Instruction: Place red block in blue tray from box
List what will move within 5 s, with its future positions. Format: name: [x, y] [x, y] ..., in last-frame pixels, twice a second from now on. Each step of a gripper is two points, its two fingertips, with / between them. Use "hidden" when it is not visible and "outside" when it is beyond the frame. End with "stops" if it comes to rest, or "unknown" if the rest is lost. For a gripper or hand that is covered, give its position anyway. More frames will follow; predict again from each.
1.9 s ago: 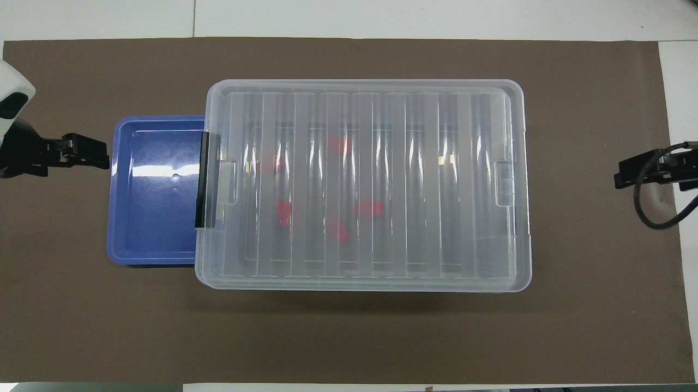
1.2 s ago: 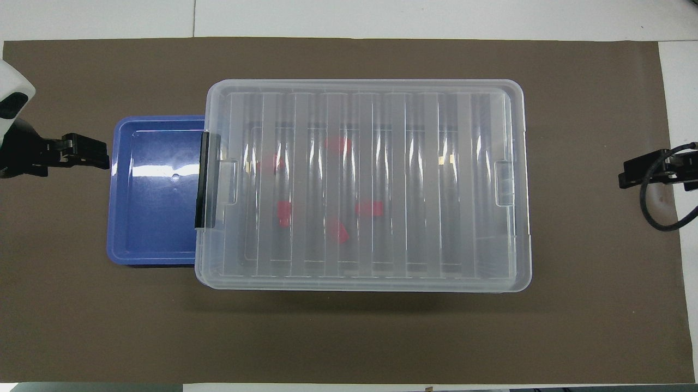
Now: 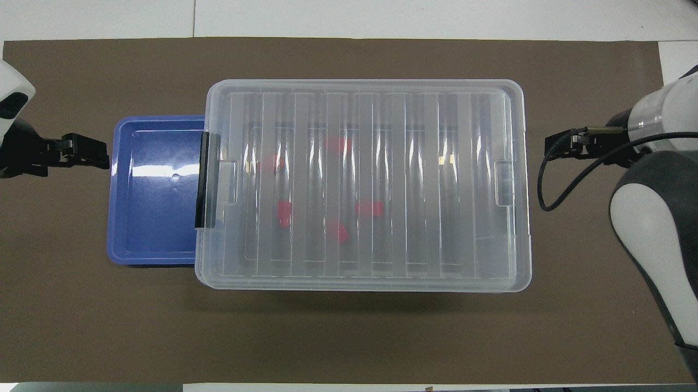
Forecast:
clear plastic box lid: [364, 185] [364, 185] [364, 185] [364, 185] [367, 185] [379, 185] [395, 185] [418, 185] [429, 185] [441, 185] [454, 186]
robot's left gripper: [99, 159]/[40, 167] [99, 159]/[40, 167] [99, 159]/[40, 167] [99, 159]/[40, 167] [99, 159]/[40, 167] [99, 159]/[40, 167] [99, 159]/[40, 167] [99, 159]/[40, 167] [111, 160]/[52, 166] [157, 162]/[100, 162] [241, 178]/[189, 179]
robot's right gripper: [586, 157]/[534, 154] [559, 162]/[510, 160] [556, 174]/[509, 174] [557, 182]/[511, 184] [567, 184]/[520, 184] [580, 179]/[534, 179] [598, 173]/[552, 173] [616, 173]/[570, 173] [627, 174]/[581, 173] [641, 172]/[594, 173] [655, 171]/[608, 173]

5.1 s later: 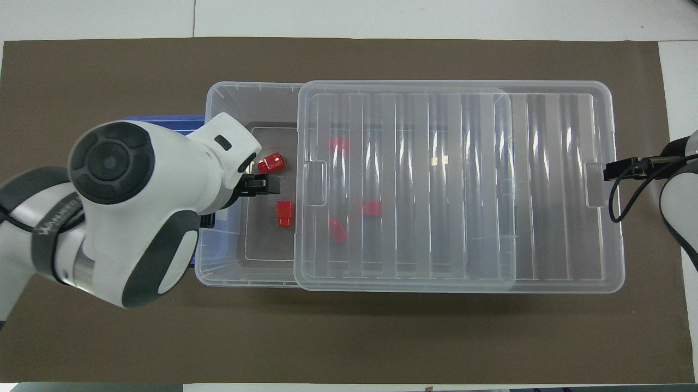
clear plastic box lid: [458, 186] [470, 186] [484, 187] stops
red block: [285, 213] [285, 213] [285, 213] [285, 213] [285, 213] [285, 213] [285, 215] [268, 219] [233, 221] [170, 202] [140, 195]
robot's left gripper: [264, 183]/[214, 185] [295, 193]/[252, 195] [295, 199]/[254, 202] [295, 201]/[254, 204] [299, 204]/[260, 206] [300, 206]/[264, 208] [291, 207]/[277, 208] [275, 213]/[259, 214] [238, 210]/[220, 212] [174, 190]/[156, 193] [142, 185]/[125, 187]
robot's right gripper: [656, 171]/[608, 173] [663, 172]/[615, 174] [664, 172]/[617, 175] [665, 172]/[617, 174] [677, 163]/[627, 166] [680, 162]/[625, 170] [674, 179]/[619, 187] [652, 188]/[598, 194] [659, 188]/[602, 194] [664, 186]/[606, 192] [668, 183]/[609, 189]

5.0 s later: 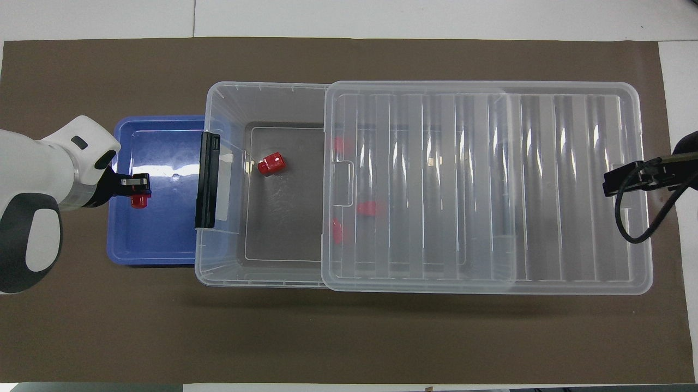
clear plastic box lid: [484, 187] [484, 187] [484, 187] [484, 187] [484, 187] [484, 187] [480, 186] [465, 185] [443, 185] [419, 185] [390, 186]
red block: [140, 195] [151, 188] [166, 184] [172, 182] stops
robot's left gripper: [142, 185]/[125, 187] [162, 173]/[147, 175] [178, 176]/[150, 178] [150, 161]/[101, 162] [107, 149]/[47, 151] [105, 151]/[45, 153] [108, 157]/[48, 161] [99, 155]/[41, 158] stops
robot's right gripper: [668, 183]/[609, 189] [670, 181]/[611, 186] [690, 179]/[630, 184] [692, 169]/[663, 171] [684, 174]/[683, 174] [661, 179]/[661, 179] [649, 181]/[649, 181] [629, 178]/[629, 178] [606, 177]/[606, 177] [586, 176]/[586, 176] [552, 177]/[552, 177]

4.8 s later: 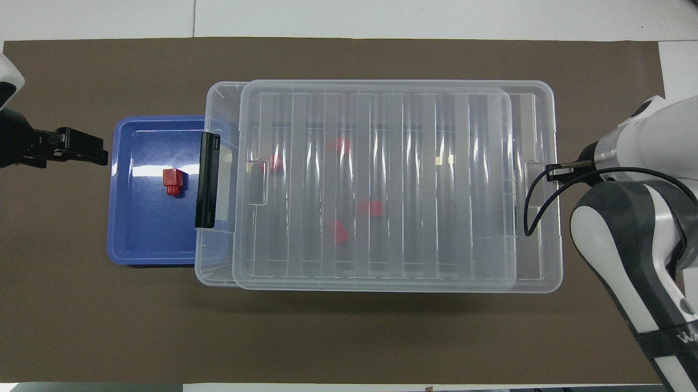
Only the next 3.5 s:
clear plastic box lid: [397, 185] [381, 186] [371, 186] stops
robot's right gripper: [563, 176]/[563, 177] [546, 178]/[546, 178] [533, 178]/[533, 178] [539, 178]/[538, 178] [594, 184]/[566, 182] [661, 180]/[598, 175] stops

